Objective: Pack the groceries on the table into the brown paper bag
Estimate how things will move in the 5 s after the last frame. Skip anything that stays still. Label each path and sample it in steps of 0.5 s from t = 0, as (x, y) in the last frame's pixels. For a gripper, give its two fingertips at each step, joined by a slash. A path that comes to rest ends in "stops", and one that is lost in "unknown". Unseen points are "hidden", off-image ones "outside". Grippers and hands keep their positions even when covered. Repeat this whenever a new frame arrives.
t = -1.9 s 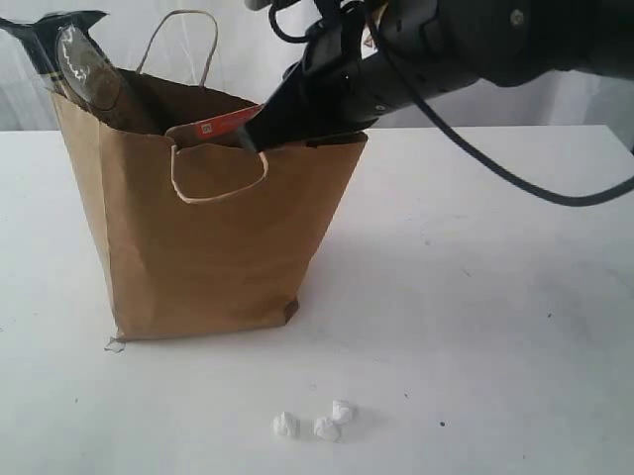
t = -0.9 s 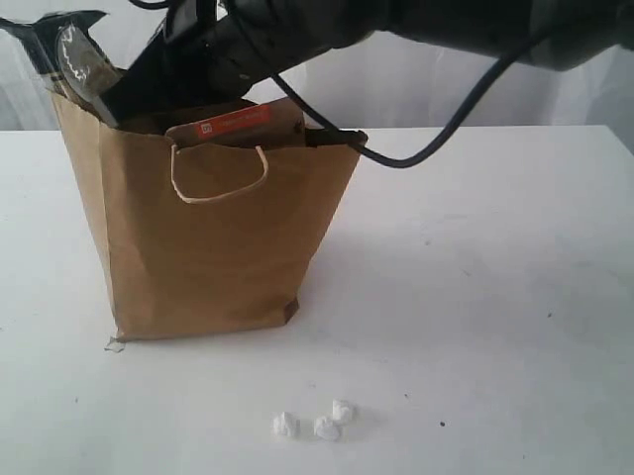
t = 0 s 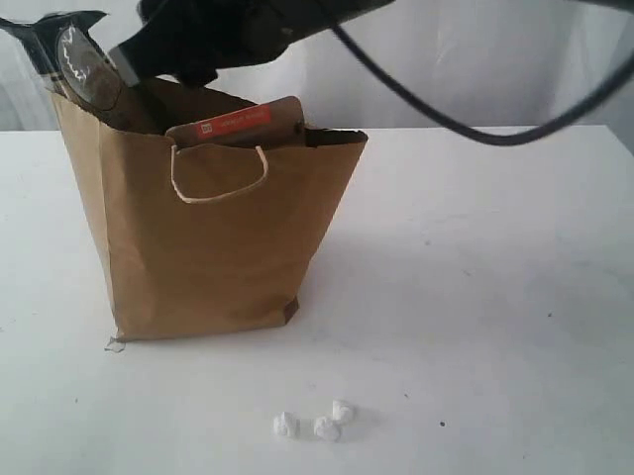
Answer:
robot's right gripper: (155, 51)/(219, 21) (380, 51)/(453, 14) (462, 429)/(505, 357) outside/(350, 437) (282, 462)/(298, 398) (277, 451)/(288, 391) (278, 442)/(283, 416) (263, 377)/(267, 368) (200, 159)/(207, 152) outside (101, 45)/(108, 40)

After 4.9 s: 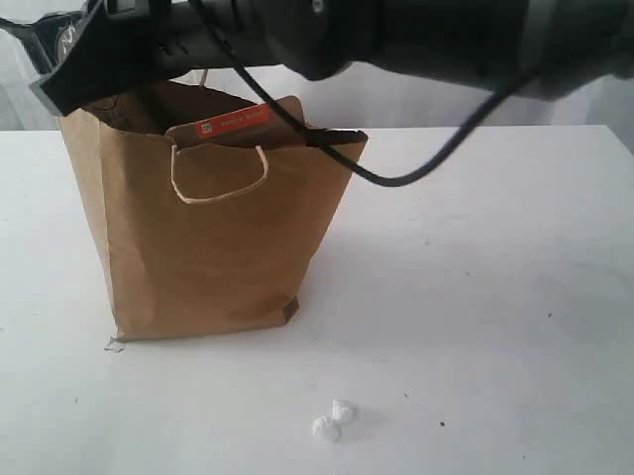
robot's right gripper: (91, 35)/(99, 30) (113, 73)/(138, 60) (103, 14)/outside outside (487, 308)/(532, 262) (404, 448)/(394, 389) (352, 436)/(335, 389) (359, 429)/(338, 386) (357, 432)/(341, 401) (360, 379)/(358, 366) (352, 235)/(358, 224)

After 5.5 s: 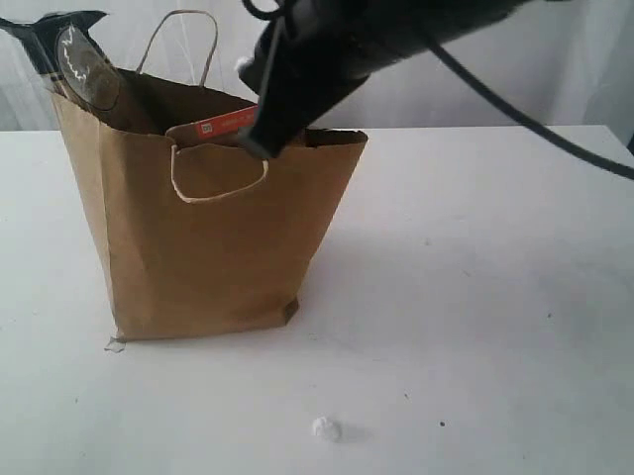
small white garlic-like lump: (246, 67) (182, 61) hidden hidden hidden hidden hidden hidden hidden hidden hidden
robot's right gripper: (253, 80)/(260, 70) (186, 75)/(192, 66) (172, 97)/(180, 87) (152, 84)/(194, 38) (228, 26)/outside (397, 76)/(463, 38) (512, 358)/(573, 329) (380, 420)/(421, 379) (310, 434)/(346, 389) (312, 462)/(344, 418) (306, 426)/(313, 418)

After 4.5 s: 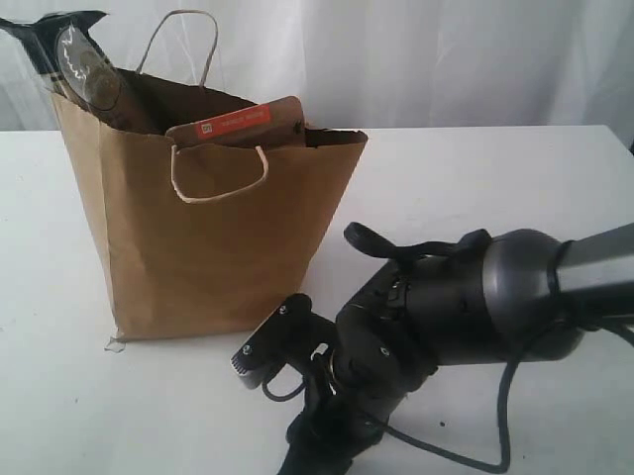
robot's right gripper: (312, 462)/(344, 418) (306, 426)/(313, 418) (263, 286)/(270, 279) (243, 33)/(252, 27) (184, 51)/(192, 46) (156, 83)/(171, 76) (154, 50)/(193, 33) outside (491, 80)/(491, 80) (477, 193)/(477, 193) (632, 231)/outside

